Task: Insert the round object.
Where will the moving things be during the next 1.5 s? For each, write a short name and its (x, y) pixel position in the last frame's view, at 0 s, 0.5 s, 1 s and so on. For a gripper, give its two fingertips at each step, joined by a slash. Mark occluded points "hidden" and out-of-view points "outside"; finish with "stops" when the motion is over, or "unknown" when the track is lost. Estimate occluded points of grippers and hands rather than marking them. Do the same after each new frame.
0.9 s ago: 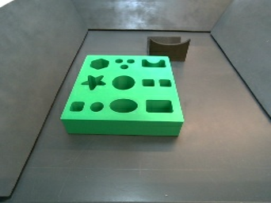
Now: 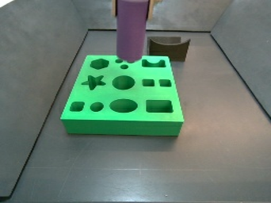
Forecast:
purple cylinder: (131, 29) (126, 53) (123, 66) (124, 75)
robot gripper: (115, 16)/(149, 19) (111, 45)/(141, 46) (108, 58)/(136, 59) (110, 67)/(137, 68)

